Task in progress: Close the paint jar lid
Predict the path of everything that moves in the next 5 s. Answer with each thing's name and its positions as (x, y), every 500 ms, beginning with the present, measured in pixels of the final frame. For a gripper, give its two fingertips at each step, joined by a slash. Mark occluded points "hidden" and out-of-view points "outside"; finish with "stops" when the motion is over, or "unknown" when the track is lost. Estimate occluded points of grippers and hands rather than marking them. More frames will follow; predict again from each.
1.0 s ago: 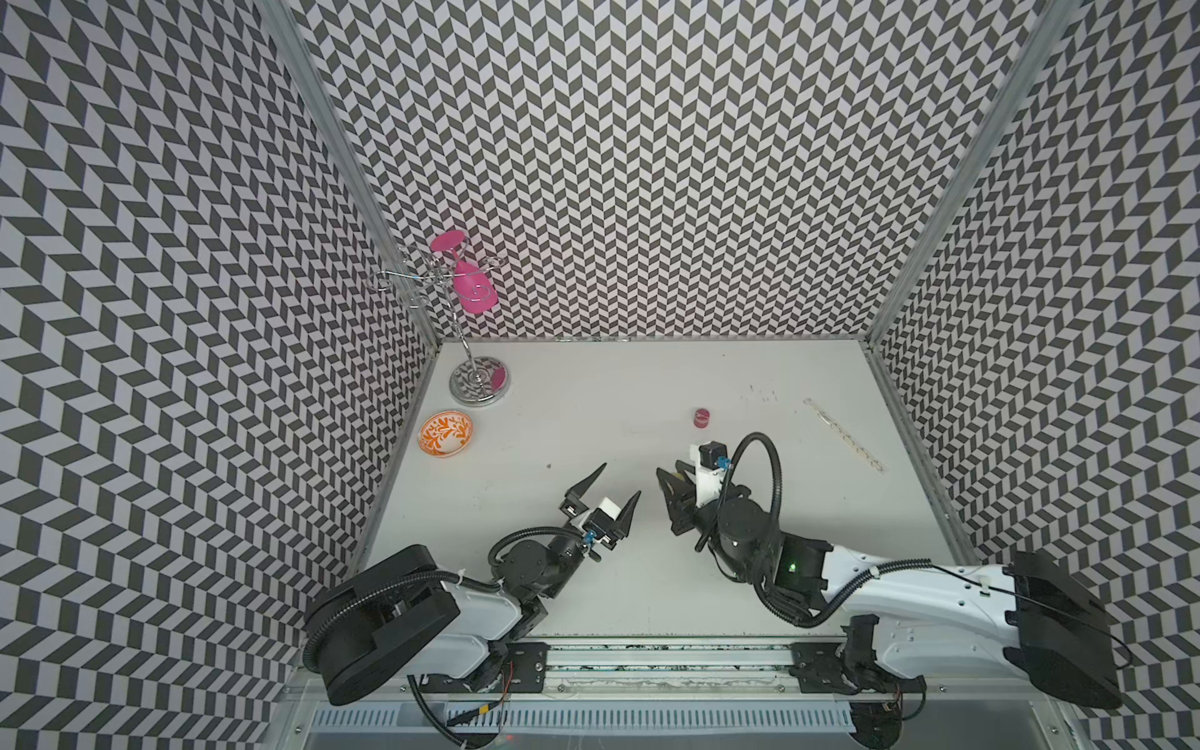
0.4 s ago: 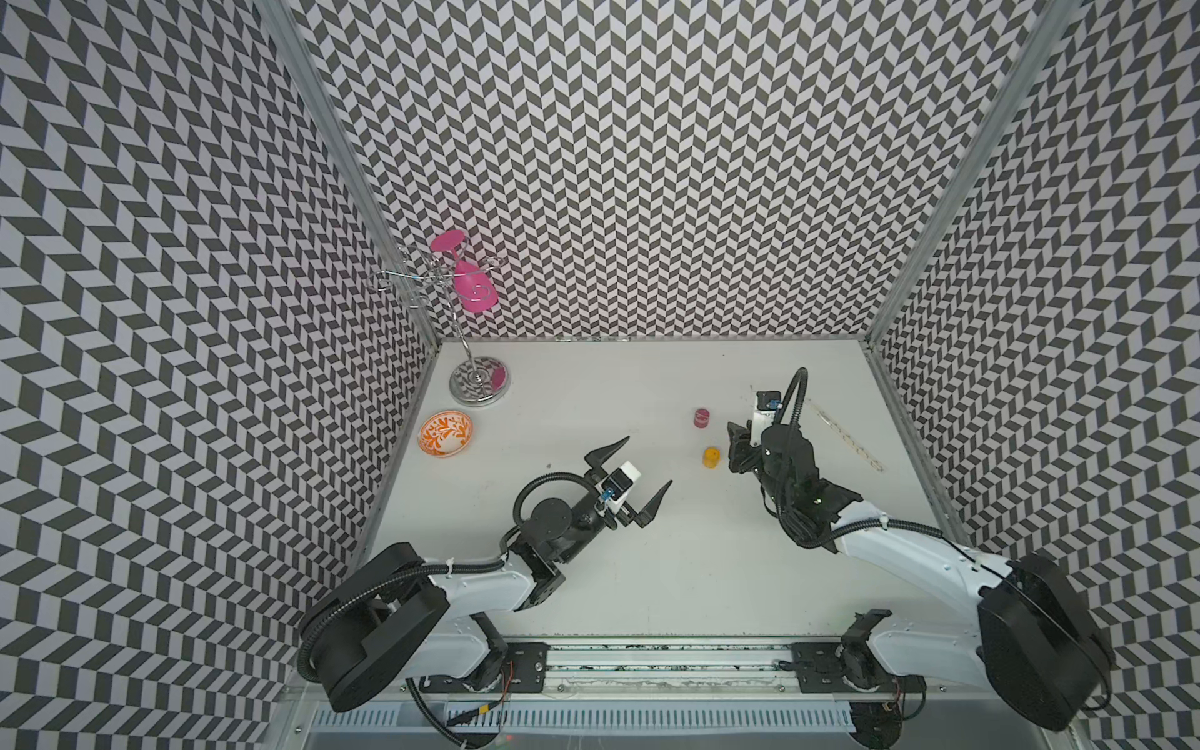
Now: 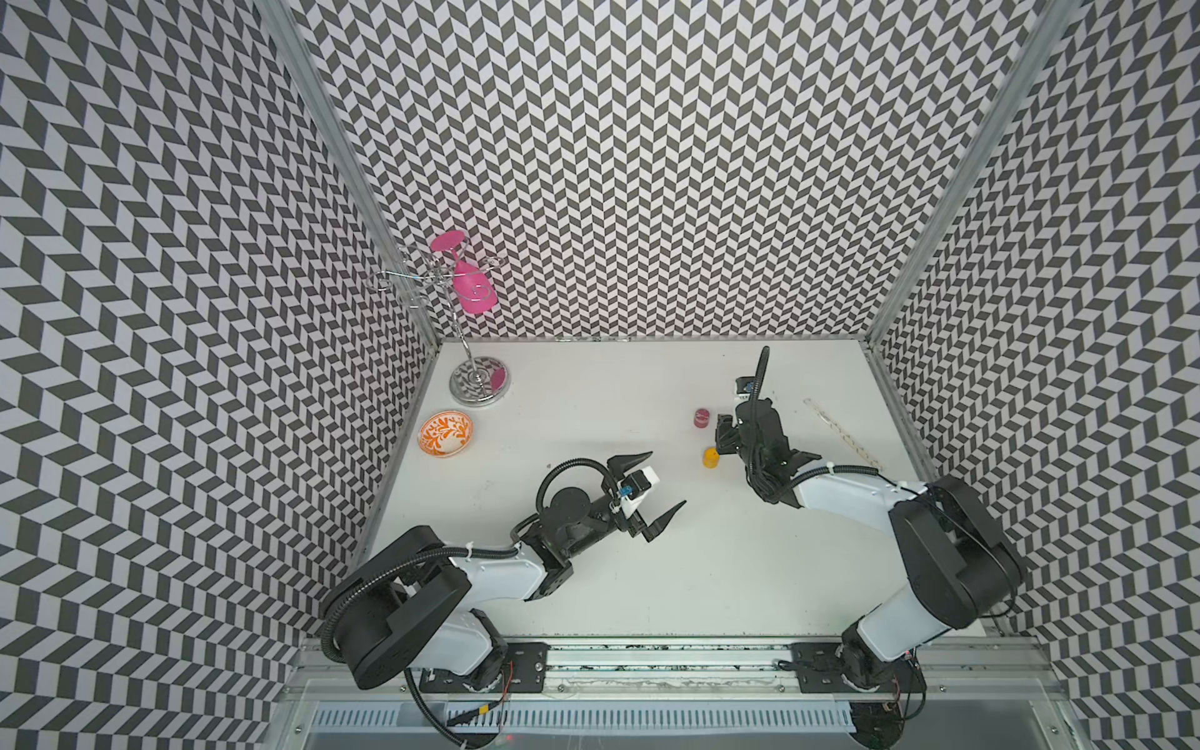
robot's left gripper: (654, 454)/(685, 500) (656, 456)/(686, 501) (657, 456)/(686, 501) (657, 456)/(686, 501) (657, 457)/(686, 501) (657, 457)/(687, 502) (658, 457)/(687, 502) (659, 456)/(688, 501) (613, 436)/(655, 475) (476, 445)/(531, 441) (461, 465)/(508, 457)
robot's right gripper: (723, 415)/(737, 414) (723, 415)/(736, 414) (722, 414)/(736, 413) (725, 420)/(738, 421) (726, 420)/(740, 421) (724, 420)/(741, 421) (722, 419)/(745, 420) (724, 400)/(765, 402) (808, 406)/(863, 414) (804, 427)/(856, 437) (809, 424)/(858, 434)

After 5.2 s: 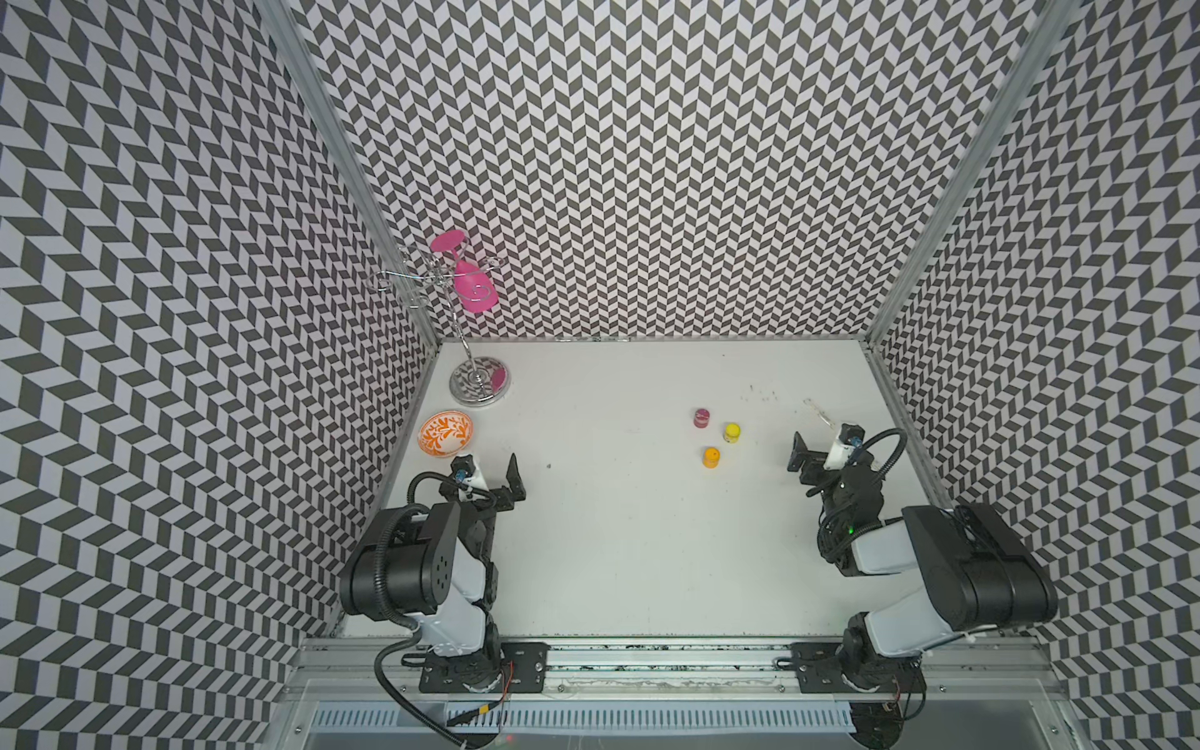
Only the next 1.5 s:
robot's left gripper: (467, 461)/(514, 456) (483, 426)/(529, 429) (481, 424)/(528, 423) unknown

